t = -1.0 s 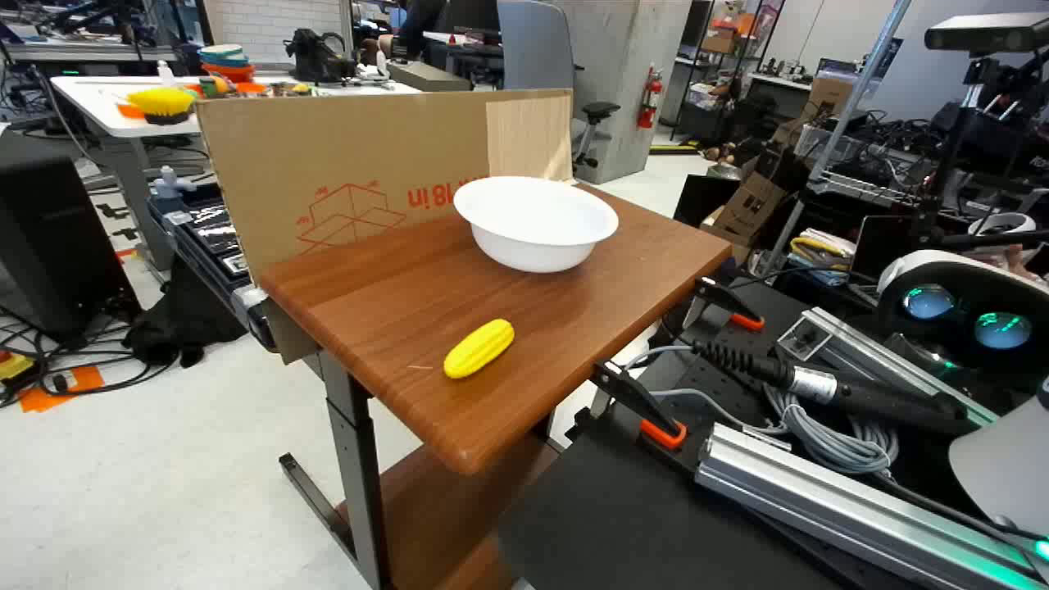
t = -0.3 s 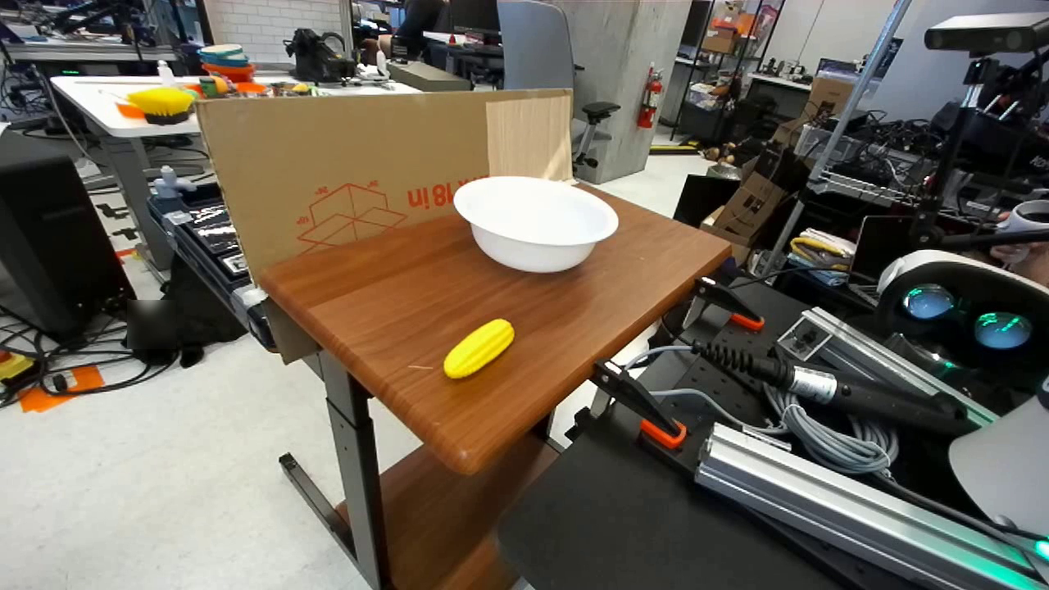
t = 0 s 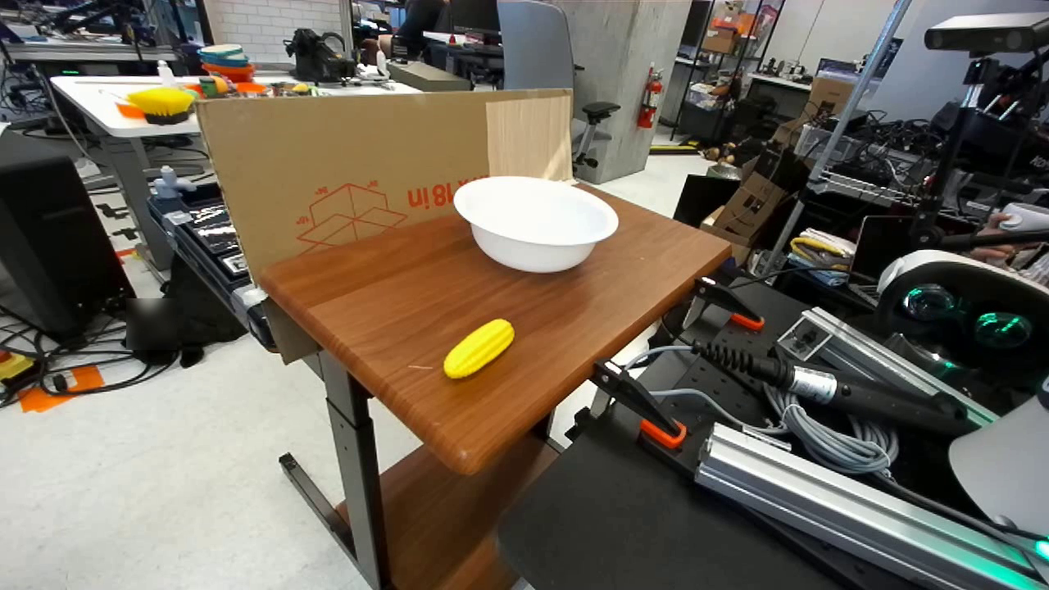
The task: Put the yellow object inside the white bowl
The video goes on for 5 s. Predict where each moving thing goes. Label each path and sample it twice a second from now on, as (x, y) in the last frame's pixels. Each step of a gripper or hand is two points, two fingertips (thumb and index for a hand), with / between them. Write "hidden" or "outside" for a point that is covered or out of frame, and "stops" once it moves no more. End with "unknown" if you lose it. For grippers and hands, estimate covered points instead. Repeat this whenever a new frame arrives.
human hand: (1003, 215)/(983, 231) outside (897, 274)/(877, 288) (901, 228)/(884, 247) (907, 247)/(892, 263) (903, 261)/(888, 277) (888, 270)/(872, 284) (858, 302)/(837, 313) (854, 306)/(832, 319) (841, 277)/(815, 292) (862, 309)/(837, 317)
gripper: outside outside outside/(616, 13) outside/(581, 15) (512, 9)/(552, 50) (435, 53)/(497, 125) (420, 83)/(492, 149) (462, 173)/(540, 191) (473, 252)/(531, 256) (457, 268)/(513, 276) (469, 307)/(525, 329)

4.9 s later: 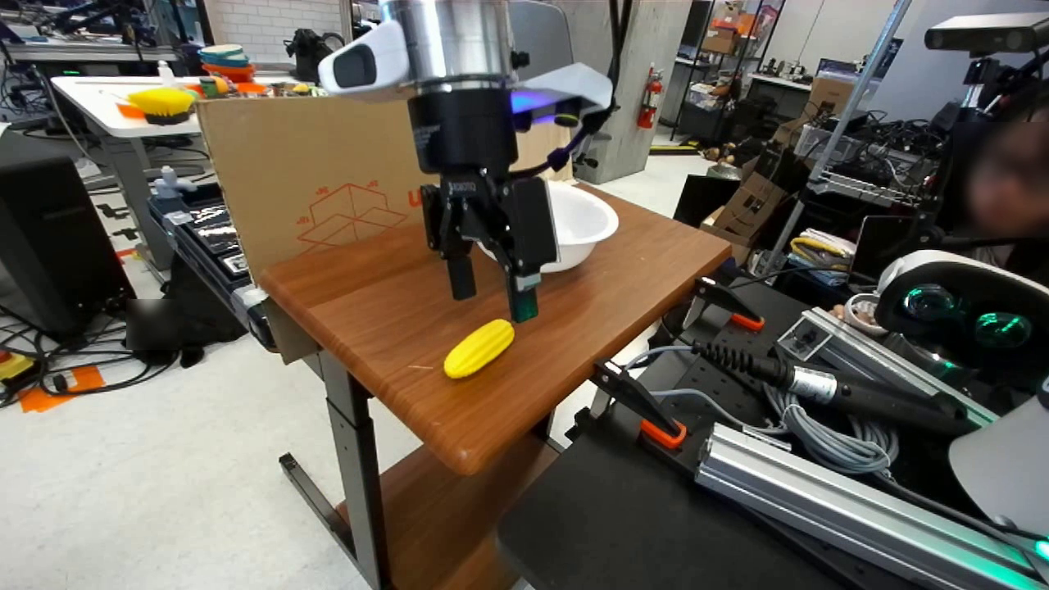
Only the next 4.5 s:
yellow toy corn cob: (479, 347) (479, 347) (479, 347) (483, 348) (505, 351) (524, 277) (588, 170) (555, 163) (512, 205) (524, 236)
human hand: (862, 308)/(838, 316) (859, 307)/(836, 316) (861, 286)/(840, 298) (873, 276)/(853, 291) (893, 236)/(874, 252) (888, 213)/(863, 231) (826, 241)/(803, 251) (791, 255)/(769, 269) (793, 263)/(775, 278) (839, 226)/(818, 245)
gripper: (470, 296)/(526, 316) (444, 363)/(497, 400) (441, 349)/(486, 389) (467, 344)/(500, 374) (503, 351)/(517, 364) (522, 274)/(536, 287) (586, 179)/(589, 184) (558, 172)/(556, 174) (505, 203)/(499, 205) (500, 213)/(482, 216)

